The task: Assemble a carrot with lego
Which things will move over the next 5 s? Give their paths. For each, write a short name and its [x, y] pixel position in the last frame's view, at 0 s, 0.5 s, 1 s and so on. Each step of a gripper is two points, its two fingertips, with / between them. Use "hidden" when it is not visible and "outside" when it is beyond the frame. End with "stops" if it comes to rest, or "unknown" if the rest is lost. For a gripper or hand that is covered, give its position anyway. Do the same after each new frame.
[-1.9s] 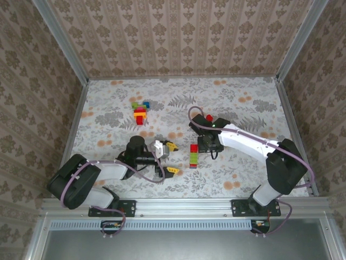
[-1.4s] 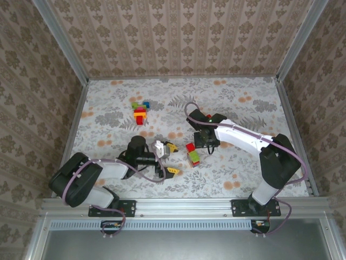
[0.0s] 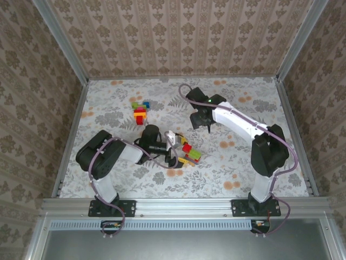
small red lego brick: hidden [209, 118] [210, 118] [211, 120] [216, 126] [216, 134] [217, 140] [219, 144] [222, 147] [218, 146] [212, 145]
robot's right gripper: [198, 124]/[211, 119] [211, 118]/[222, 114] [206, 118]/[215, 114] [207, 118]/[212, 116] [212, 124]/[216, 125] [211, 132]/[214, 134] [214, 138]/[219, 141] [220, 141]/[226, 144] [222, 143]/[226, 145] [222, 145]/[226, 146] [214, 141]/[216, 143]

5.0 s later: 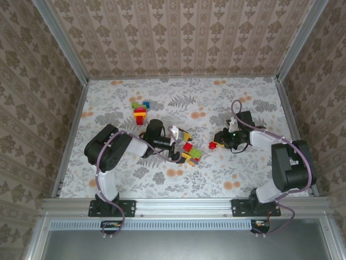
robot's left gripper: [191, 141]/[191, 157] [191, 141]/[191, 157] [191, 141]/[191, 157] [191, 141]/[190, 157] [191, 142]/[190, 158] [191, 143]/[189, 159] [193, 143]/[190, 159] [195, 144]/[192, 160] [196, 149]/[192, 163] [196, 151]/[193, 160] [195, 153]/[193, 158]
robot's right gripper: [213, 141]/[216, 143] [214, 142]/[217, 144] [218, 145]/[224, 148] [210, 140]/[221, 143] [209, 142]/[220, 143] [208, 145]/[219, 144] stops

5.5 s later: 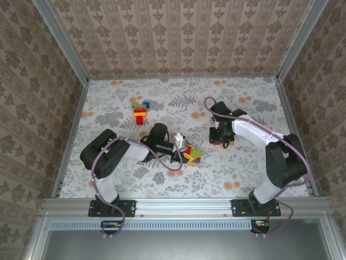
small red lego brick: [216, 142] hidden hidden hidden hidden hidden hidden hidden hidden hidden [201, 144]
red, green and blue lego stack: [193, 153] [192, 150] [192, 146] stops
small orange lego brick: [193, 163] [193, 159] [193, 155] stops
robot's left gripper: [194, 153]/[193, 159] [193, 147]/[194, 153] stops
robot's right gripper: [213, 142]/[219, 142] [204, 140]/[210, 140] [200, 142]/[206, 141] [199, 142]/[204, 142] stops

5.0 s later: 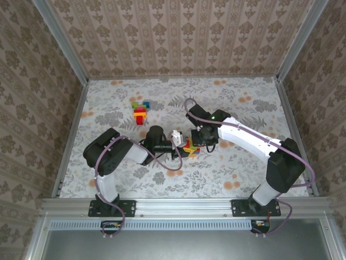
small red lego brick: [201, 144] [201, 144] [199, 141] [193, 132] [183, 119] [173, 106] [172, 104] [171, 102] [171, 103] [173, 106] [173, 106]
red, green and blue lego stack: [191, 146] [191, 146] [190, 145] [185, 137] [176, 125] [167, 113] stops
small orange lego brick: [192, 154] [192, 154] [192, 154] [186, 148] [176, 136] [165, 125] [165, 122] stops
robot's left gripper: [192, 145]/[193, 151] [192, 145]/[193, 151] [192, 145]/[193, 151] [189, 137]/[191, 141] [175, 120]/[179, 122] [165, 113]/[169, 114] [165, 111]/[169, 111] [163, 110]/[167, 109] [163, 109]/[168, 108] [159, 111]/[171, 108] [154, 99]/[167, 98]
robot's right gripper: [197, 144]/[203, 144] [195, 145]/[204, 144] [195, 134]/[209, 132] [210, 130]/[225, 129] [211, 138]/[225, 136] [209, 142]/[223, 140] [209, 143]/[222, 141] [208, 143]/[221, 141] [208, 144]/[221, 142] [208, 146]/[221, 144] [195, 150]/[205, 148]

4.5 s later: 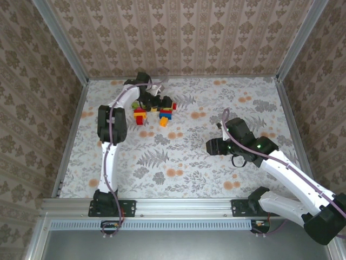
robot's left gripper: [159, 111]/[171, 108] [155, 100]/[167, 99] [160, 82]/[167, 79] [164, 82]/[164, 82] [164, 89]/[164, 89] [170, 100]/[170, 100] [168, 108]/[168, 108] stops
robot's right gripper: [208, 146]/[221, 144] [195, 150]/[206, 148] [167, 142]/[169, 142] [164, 133]/[165, 133] [166, 137]/[167, 137] [161, 131]/[161, 131] [172, 113]/[172, 113] [161, 124]/[161, 124] [163, 128]/[164, 128] [167, 126]/[167, 126] [168, 126]/[168, 126]

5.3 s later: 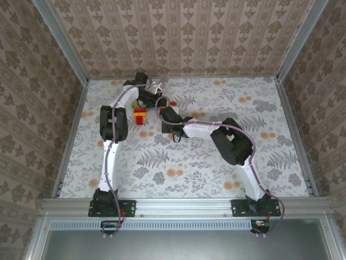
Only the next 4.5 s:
robot's left gripper: [168, 107]/[168, 107] [168, 107]/[169, 107] [168, 105]/[172, 103] [167, 94]/[173, 92] [139, 93]/[148, 90] [110, 110]/[121, 104] [111, 110]/[121, 104] [109, 110]/[120, 104] [101, 131]/[119, 127] [102, 127]/[120, 125]
robot's right gripper: [169, 125]/[169, 125] [170, 128]/[171, 128] [179, 116]/[180, 116] [190, 124]/[191, 124] [179, 118]/[181, 118] [170, 126]/[171, 126] [167, 122]/[168, 122] [183, 130]/[184, 130] [228, 121]/[247, 122] [232, 124]/[250, 125]

